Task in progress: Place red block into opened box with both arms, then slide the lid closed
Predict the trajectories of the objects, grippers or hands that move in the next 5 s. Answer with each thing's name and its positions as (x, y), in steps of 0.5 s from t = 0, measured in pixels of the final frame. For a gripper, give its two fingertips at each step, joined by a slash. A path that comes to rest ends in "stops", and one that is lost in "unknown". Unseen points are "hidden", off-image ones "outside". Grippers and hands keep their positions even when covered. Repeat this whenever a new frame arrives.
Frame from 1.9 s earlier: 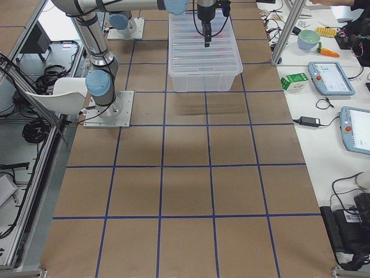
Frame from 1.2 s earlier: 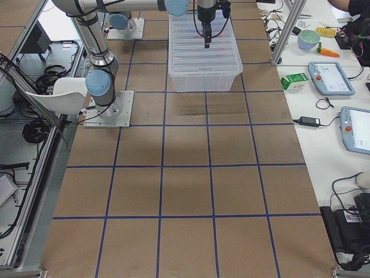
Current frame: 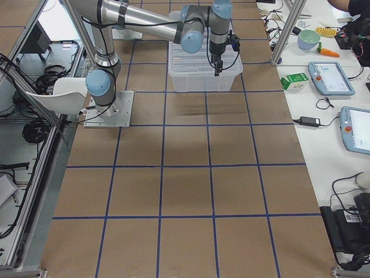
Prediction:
clear ribbed plastic lid: (204, 42) (204, 44) (205, 46) (205, 50) (205, 57) (205, 62) (205, 64) (205, 66) stops
robot's left gripper: outside outside outside outside outside outside outside (203, 5)/(201, 9) (202, 12)/(200, 16) (200, 17)/(198, 20) (200, 20)/(199, 22)
robot's right gripper: (214, 63)/(217, 75) (214, 69)/(217, 80) (214, 72)/(218, 84) (215, 81)/(219, 94) (215, 92)/(219, 105) (216, 98)/(218, 112) (215, 103)/(217, 117) (215, 102)/(217, 116) (219, 92)/(221, 106) (207, 70)/(209, 86) (202, 57)/(203, 72)

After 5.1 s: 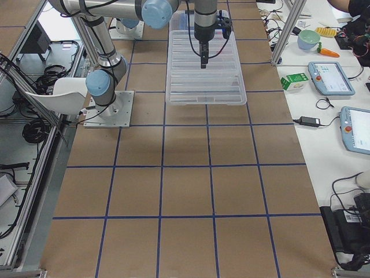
red block: hidden hidden hidden hidden (199, 14) (199, 24) (200, 32) stops
robot's left gripper: (200, 20)/(199, 22) (201, 15)/(201, 17) outside (204, 2)/(204, 4) (202, 17)/(202, 20) (202, 25)/(202, 27) (203, 24)/(203, 28) (207, 16)/(207, 21) outside/(209, 2) outside outside
robot's right gripper: (203, 52)/(204, 67) (213, 34)/(213, 47) (215, 31)/(216, 43) (214, 30)/(215, 42) (214, 30)/(215, 42) (214, 31)/(215, 42) (214, 30)/(215, 42) (215, 30)/(215, 42) (215, 30)/(215, 42) (215, 30)/(215, 42) (218, 41)/(220, 54)

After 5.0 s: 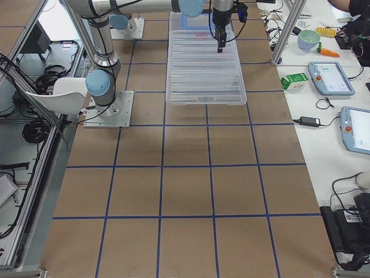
clear ribbed plastic lid: (205, 67) (205, 67) (205, 67) (205, 63) (204, 59) (204, 54) (204, 47) (204, 42) stops
robot's right gripper: (218, 40)/(220, 53) (215, 82)/(218, 98) (208, 105)/(210, 121) (206, 107)/(208, 123) (206, 100)/(208, 115) (206, 89)/(209, 103) (207, 79)/(210, 93) (207, 76)/(210, 88) (213, 74)/(216, 86) (208, 51)/(212, 64) (201, 37)/(202, 50)

